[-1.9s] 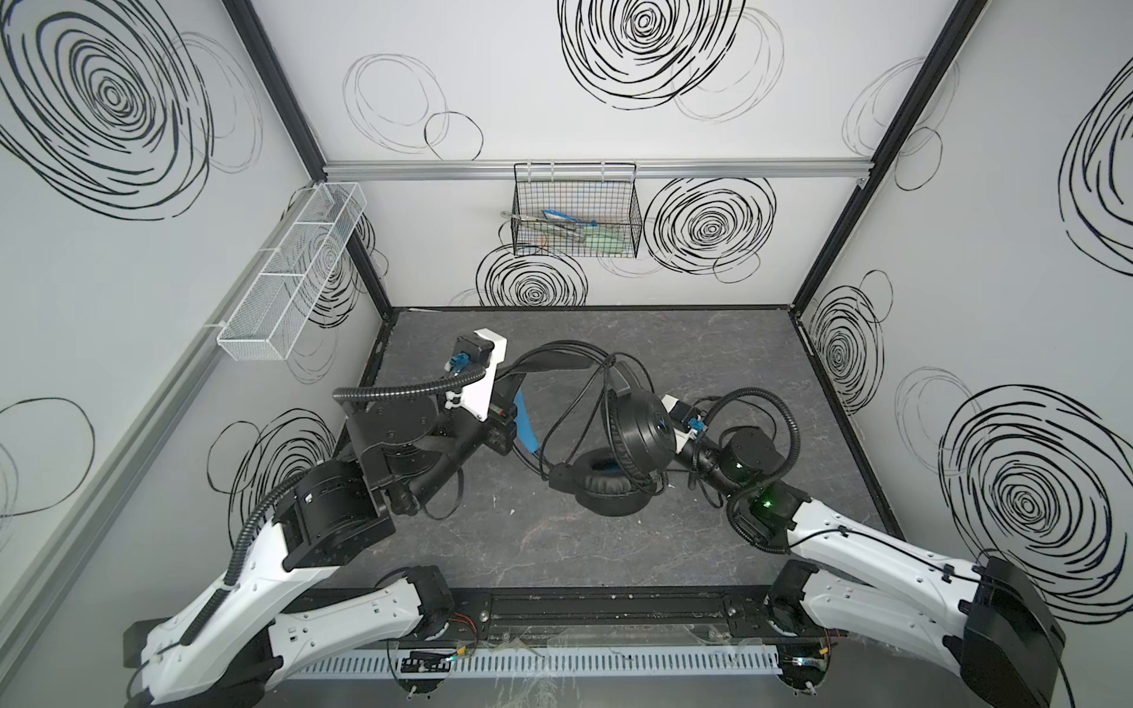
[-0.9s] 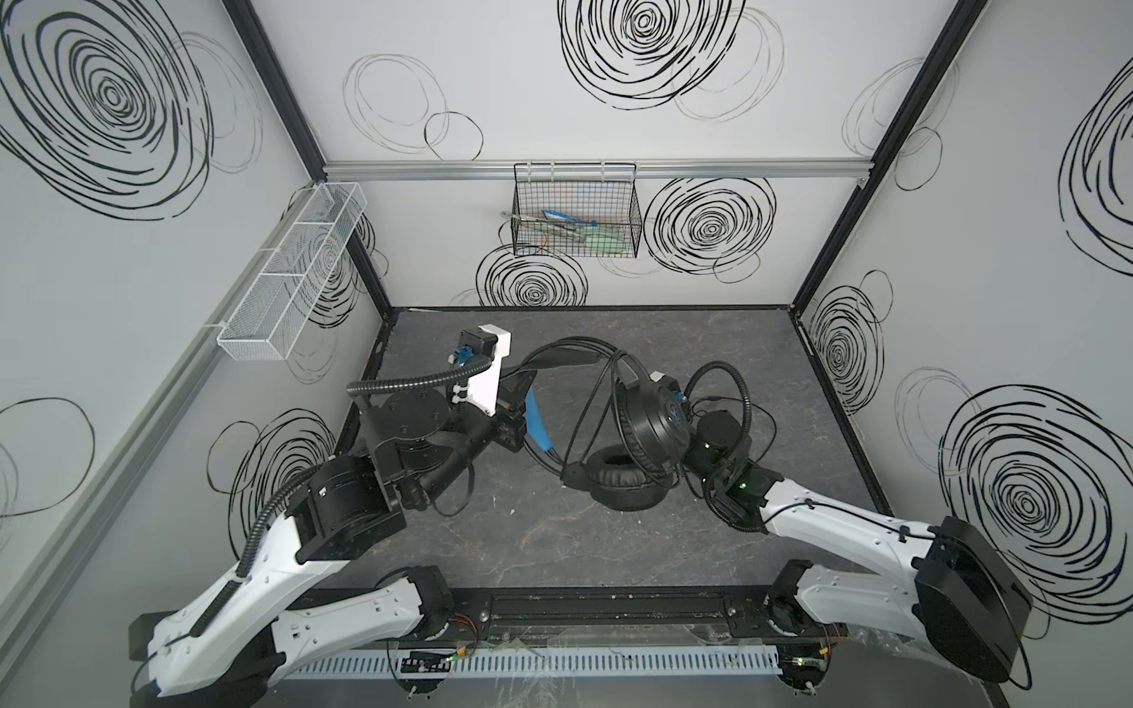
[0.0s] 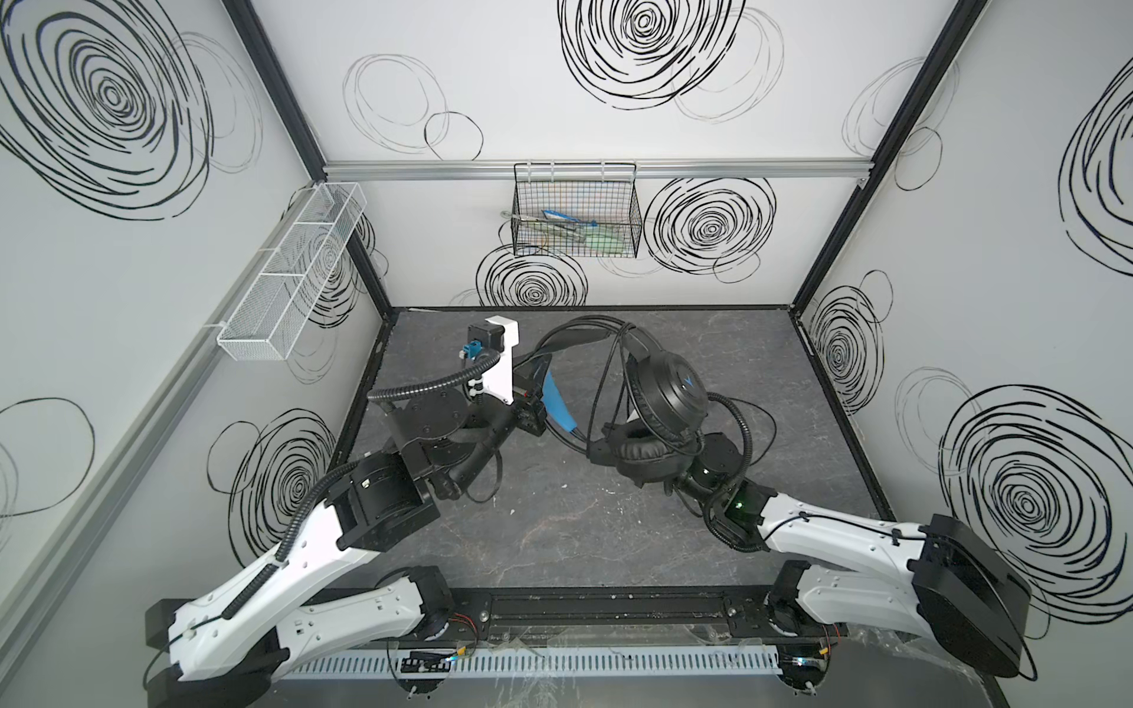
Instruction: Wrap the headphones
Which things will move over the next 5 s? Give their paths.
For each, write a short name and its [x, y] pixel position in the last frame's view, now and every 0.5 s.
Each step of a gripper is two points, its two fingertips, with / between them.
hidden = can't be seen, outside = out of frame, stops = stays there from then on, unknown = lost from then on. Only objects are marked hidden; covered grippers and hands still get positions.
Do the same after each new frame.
black and blue wired headphones: [632, 400] [633, 378] [621, 356] [601, 329] [583, 316] [576, 329] [570, 350] [563, 373] [566, 406] [570, 433] [575, 448]
robot's left gripper: [545, 351]/[549, 352] [546, 334]/[549, 335] [526, 321]/[530, 321] [505, 307]/[509, 306] [490, 304]/[494, 304] [482, 313]/[486, 312] [482, 337]/[485, 337] [484, 356]/[487, 356] [488, 371]/[492, 372] [499, 393]/[502, 394] [515, 402]/[518, 404]
robot's right gripper: [601, 431]/[604, 427] [598, 439]/[602, 434] [595, 444]/[598, 439] [585, 457]/[586, 455] [570, 474]/[572, 473] [553, 498]/[554, 496] [556, 500]/[557, 498] [556, 500]/[557, 498] [562, 491]/[563, 489] [582, 459]/[583, 457] [597, 440]/[599, 439]

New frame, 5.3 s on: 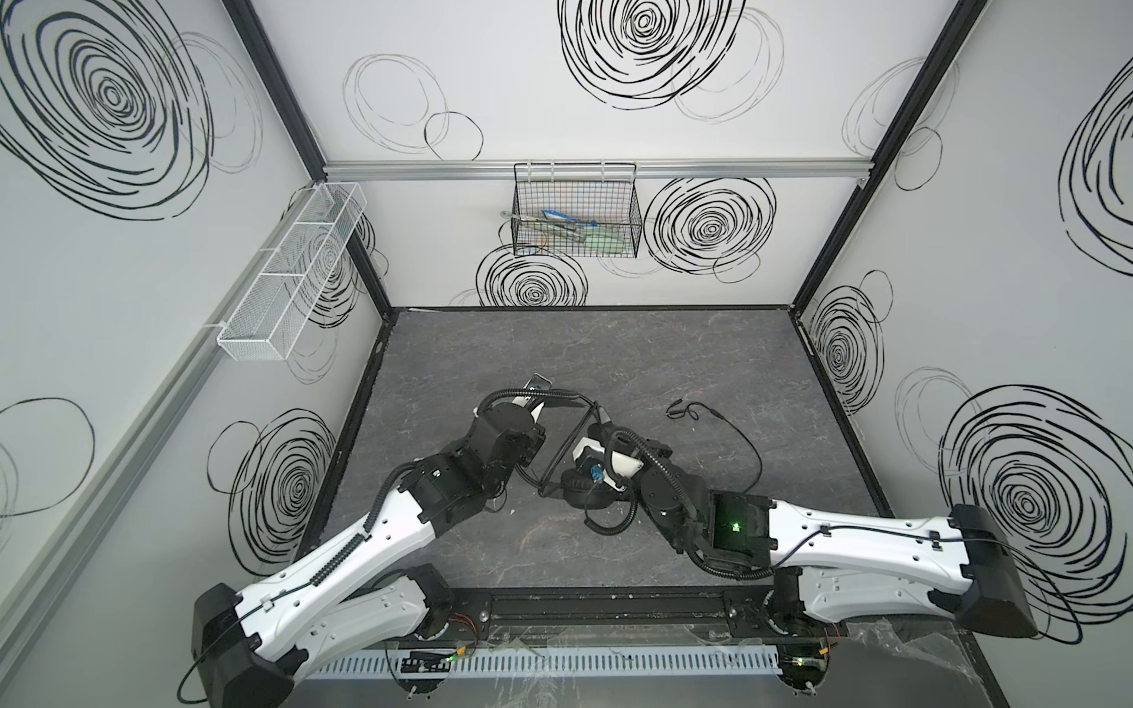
black and blue wired headphones: [581, 455] [586, 458] [583, 464] [584, 469] [586, 473] [593, 478] [596, 494] [597, 504] [601, 507] [607, 508] [613, 504]
robot's left gripper: [522, 406]/[525, 408] [532, 408]/[535, 409] [530, 416]/[533, 418] [530, 418]/[533, 420] [529, 423]/[532, 425] [536, 424]/[539, 426] [545, 437]/[548, 439] [541, 437]/[543, 439] [546, 441]/[549, 444] [554, 436]/[556, 439] [554, 426]/[556, 428]
robot's right gripper: [605, 431]/[606, 430] [607, 428]/[608, 426] [590, 430]/[592, 428] [600, 423]/[601, 422] [583, 442]/[585, 440] [603, 410]/[605, 408] [634, 384]/[640, 380] [654, 376]/[657, 374] stops

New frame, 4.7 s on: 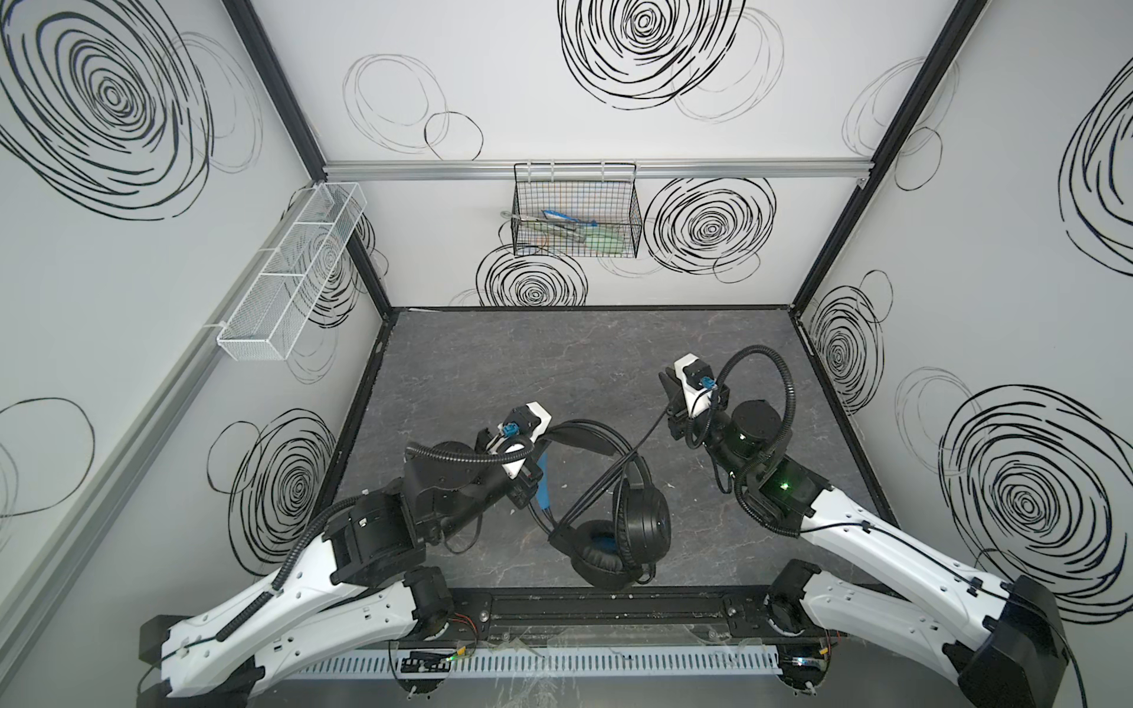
black and blue wired headphones: [609, 508] [616, 501] [623, 487] [634, 462] [647, 441] [653, 422] [638, 393] [621, 367] [609, 346] [596, 325] [579, 309]
robot's left gripper: [553, 432]/[555, 435] [556, 423]/[559, 426] [560, 412]/[563, 414] [562, 391]/[565, 393] [569, 378]/[572, 380] [571, 359]/[574, 361] [558, 344]/[562, 344] [522, 337]/[526, 337] [521, 335]/[525, 335] [504, 318]/[508, 318] [486, 301]/[489, 300]
robot's right gripper: [660, 373]/[667, 370] [658, 378]/[660, 378] [650, 388]/[652, 387] [641, 399]/[642, 398] [635, 408]/[636, 407] [631, 413]/[634, 409] [630, 414]/[633, 410] [631, 411]/[633, 409] [629, 412]/[631, 411] [611, 426]/[612, 425] [591, 436]/[592, 434]

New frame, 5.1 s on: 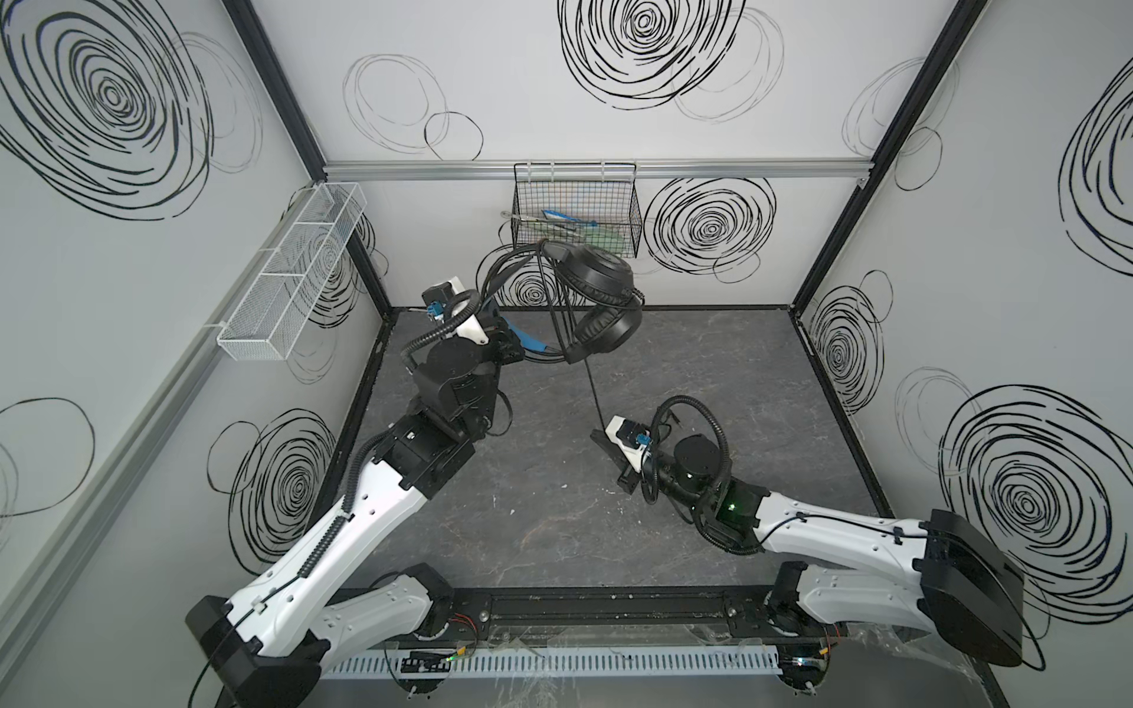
black and blue wired headphones: [575, 306] [581, 304] [583, 316] [586, 331] [587, 378] [588, 409] [600, 418] [605, 429] [601, 440] [595, 446] [585, 449]
robot's left gripper: [489, 302]/[492, 301] [501, 304]/[504, 303] [498, 310]/[502, 309] [507, 323]/[510, 322] [513, 358]/[516, 358] [519, 379]/[522, 380] [531, 378]/[533, 379] [545, 389]/[548, 390] [542, 399]/[545, 401] [535, 402]/[538, 404] [531, 404]/[533, 406]
robot's right gripper: [590, 437]/[591, 436] [583, 438]/[585, 436] [580, 444]/[581, 443] [579, 452]/[580, 450] [582, 454]/[583, 452] [591, 451]/[593, 449] [600, 464]/[601, 462] [590, 476]/[591, 474] [600, 457]/[601, 455] stops

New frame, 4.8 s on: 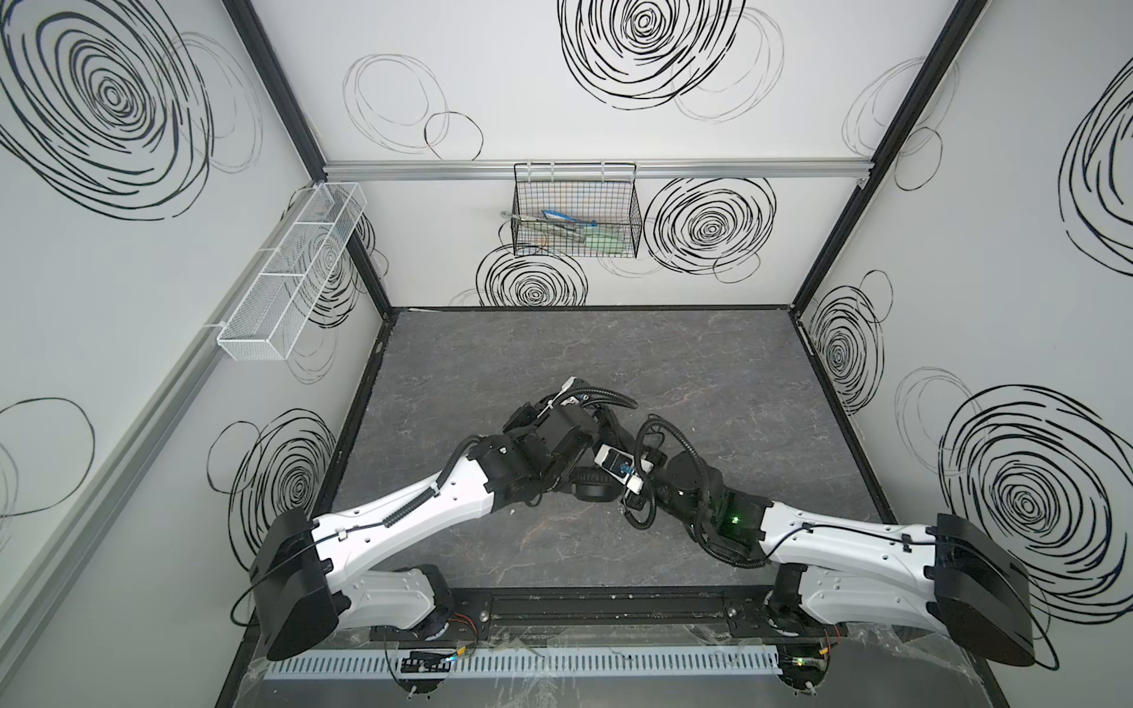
black and blue wired headphones: [589, 450] [579, 448] [568, 467] [586, 490] [595, 495] [604, 510] [615, 518] [628, 508] [637, 492] [638, 471] [640, 459]
robot's left gripper: [536, 406]/[538, 407] [528, 405]/[531, 406] [520, 416]/[522, 418] [542, 429]/[544, 431] [549, 433]/[551, 435] [554, 437]/[557, 440] [563, 443]/[565, 446] [567, 425]/[570, 428] [565, 419]/[568, 421] [559, 406]/[563, 408] [564, 401]/[568, 403]
robot's right gripper: [601, 453]/[602, 451] [600, 446]/[602, 443] [634, 425]/[635, 424] [638, 423]/[639, 422] [640, 421]/[642, 420] [640, 419]/[643, 416] [643, 415]/[649, 411] [641, 421]/[646, 416] stops

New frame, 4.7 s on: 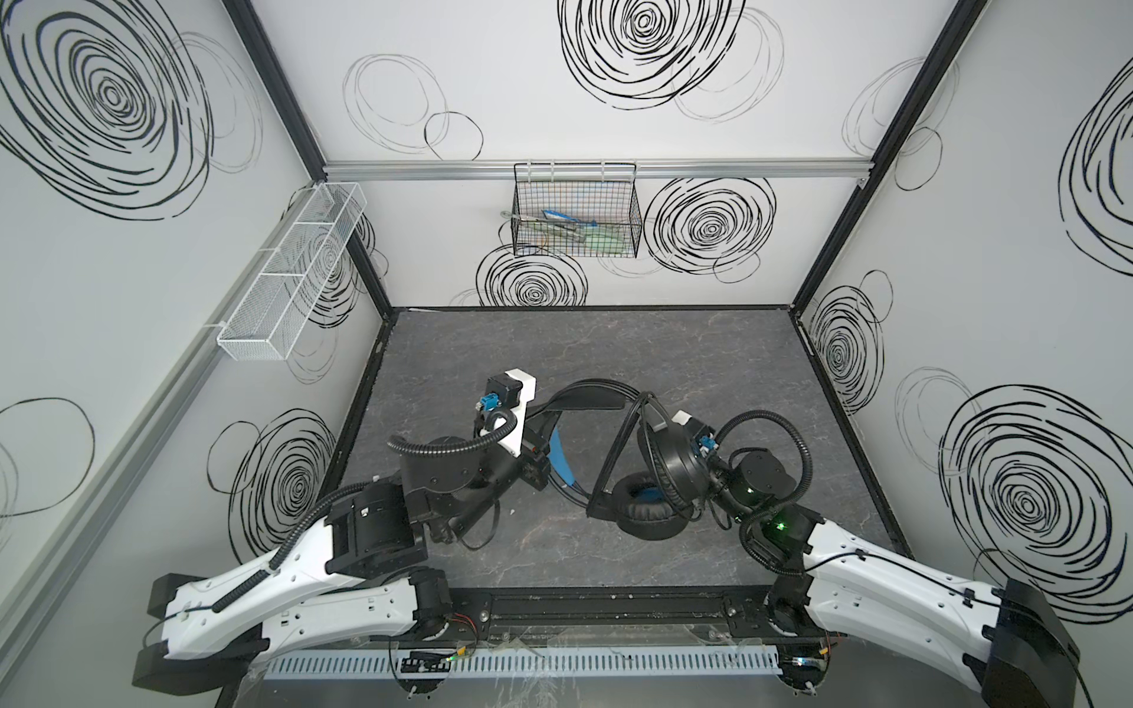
black and blue wired headphones: [637, 462] [642, 457] [647, 452] [650, 451] [648, 455] [635, 458] [623, 450] [614, 432] stops
robot's left gripper: [557, 403]/[560, 404] [573, 401]/[576, 403] [570, 396]/[573, 397] [565, 396]/[568, 398] [572, 402]/[575, 404] [555, 409]/[558, 411] [543, 406]/[546, 407] [534, 392]/[537, 394] stops
robot's right gripper: [640, 421]/[645, 417] [639, 428]/[649, 417] [638, 430]/[654, 412] [637, 431]/[654, 412] [634, 435]/[654, 411] [635, 436]/[656, 411] [627, 444]/[647, 418] [620, 457]/[637, 429] [613, 462]/[632, 433] [604, 462]/[621, 440] [599, 464]/[615, 448]

